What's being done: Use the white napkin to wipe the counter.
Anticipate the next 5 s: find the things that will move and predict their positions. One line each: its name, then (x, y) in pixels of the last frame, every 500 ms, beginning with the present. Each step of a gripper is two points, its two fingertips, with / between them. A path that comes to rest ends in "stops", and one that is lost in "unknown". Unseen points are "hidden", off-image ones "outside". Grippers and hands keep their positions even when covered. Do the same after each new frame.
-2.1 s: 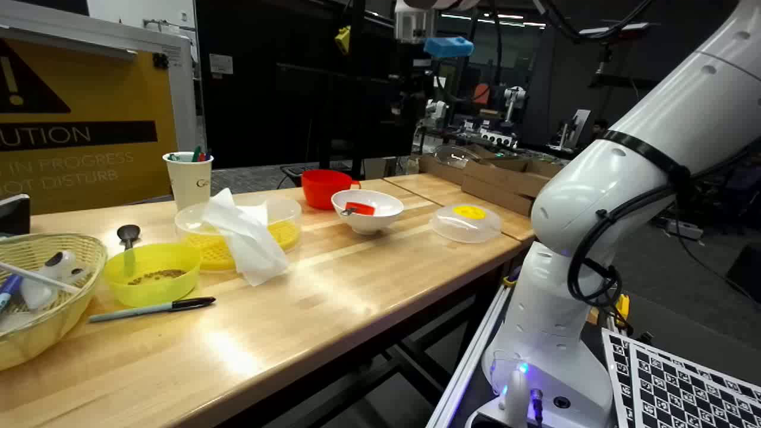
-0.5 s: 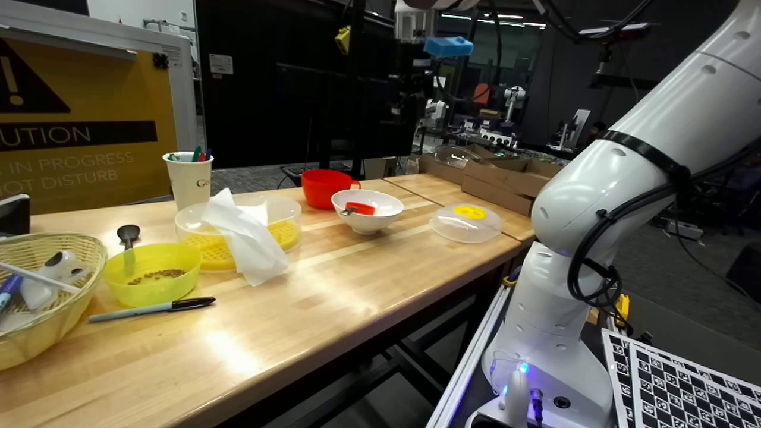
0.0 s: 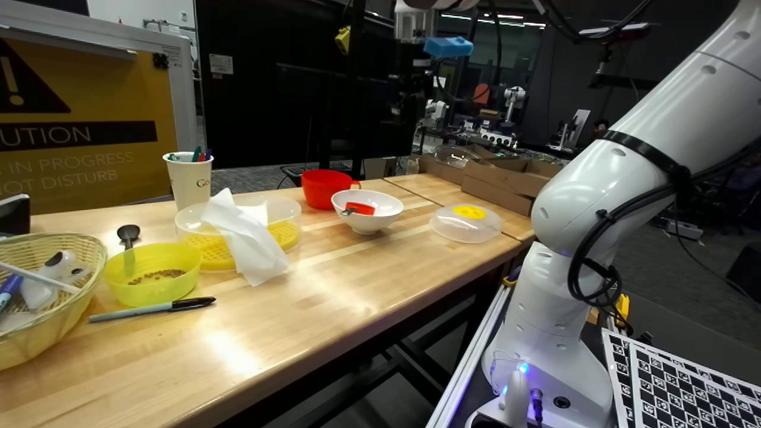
gripper: (419, 117)/(399, 124) (418, 118)/(398, 124) (416, 120)/(400, 127) (414, 122)/(399, 129) (405, 125)/(401, 134) (400, 126)/(397, 136) (393, 127)/(383, 137) (394, 134)/(371, 143) (385, 141)/(348, 150) (356, 155)/(307, 166) (346, 192)/(292, 210)

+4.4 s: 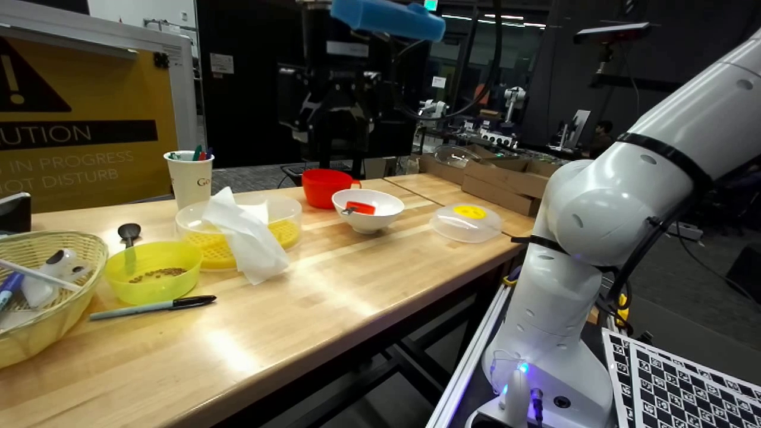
gripper: (359, 150)/(311, 161) (351, 184)/(297, 201) (322, 201)/(265, 219) (291, 186)/(232, 202) (273, 181)/(215, 195) (272, 181)/(218, 193) (268, 174)/(213, 187) (263, 164)/(206, 177) (267, 165)/(212, 178) (276, 160)/(223, 177) (276, 159)/(223, 175)

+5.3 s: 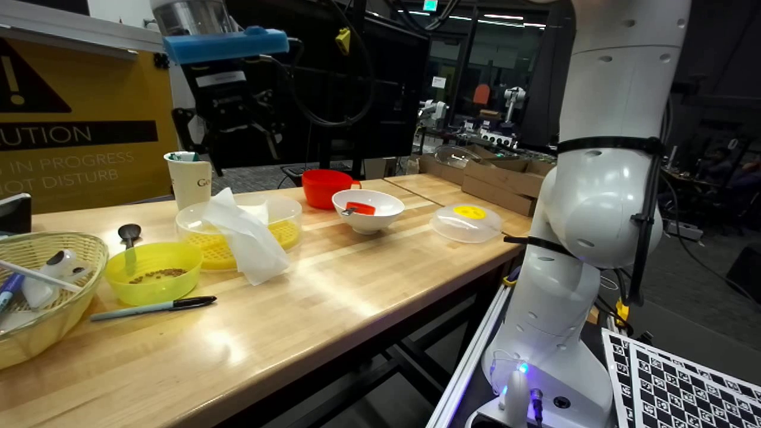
white napkin: (247, 235) (247, 235) (247, 235) (247, 235) (249, 236) (250, 236) (251, 232) (260, 233) (280, 237) (295, 251) (301, 268)
gripper: (276, 159)/(223, 175) (266, 165)/(213, 181) (241, 197)/(187, 212) (243, 207)/(192, 221) (238, 210)/(205, 219) (225, 216)/(221, 217) (224, 212)/(223, 212) (245, 203)/(245, 203) (282, 208)/(282, 209) (311, 223)/(310, 223) (327, 238)/(326, 238)

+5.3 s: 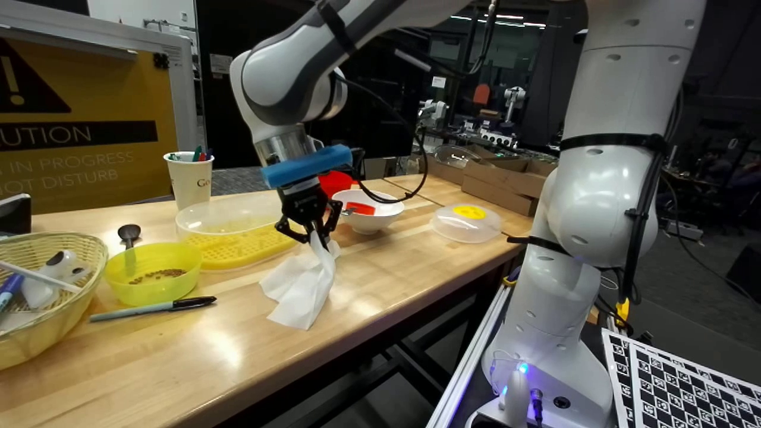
white napkin: (302, 281) (290, 297) (276, 307) (264, 321) (254, 329) (270, 297) (287, 276) (281, 292) (272, 314) (268, 334) (276, 308)
gripper: (326, 256)/(326, 257) (310, 275)/(310, 275) (296, 282)/(295, 282) (276, 302)/(275, 302) (273, 298)/(272, 298) (288, 275)/(288, 275) (312, 260)/(311, 260) (312, 263)/(311, 263) (294, 289)/(293, 289) (285, 301)/(285, 301) (293, 283)/(293, 284)

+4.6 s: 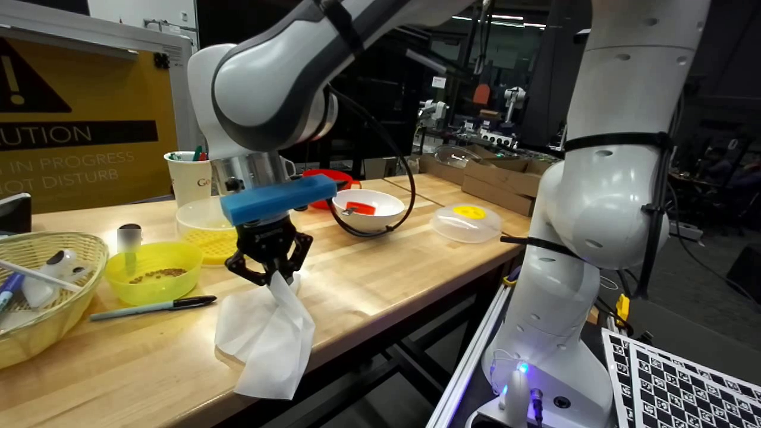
white napkin: (266, 334) (278, 302) (288, 277) (276, 296) (265, 327) (268, 320) (275, 290) (273, 286) (273, 285) (276, 286) (280, 287)
gripper: (286, 301)/(285, 301) (297, 277)/(296, 277) (309, 261)/(309, 261) (299, 273)/(298, 273) (285, 299)/(284, 299) (287, 291)/(287, 291) (297, 270)/(296, 270) (296, 266)/(296, 266) (296, 263)/(291, 265) (305, 255)/(275, 262) (312, 235)/(264, 244)

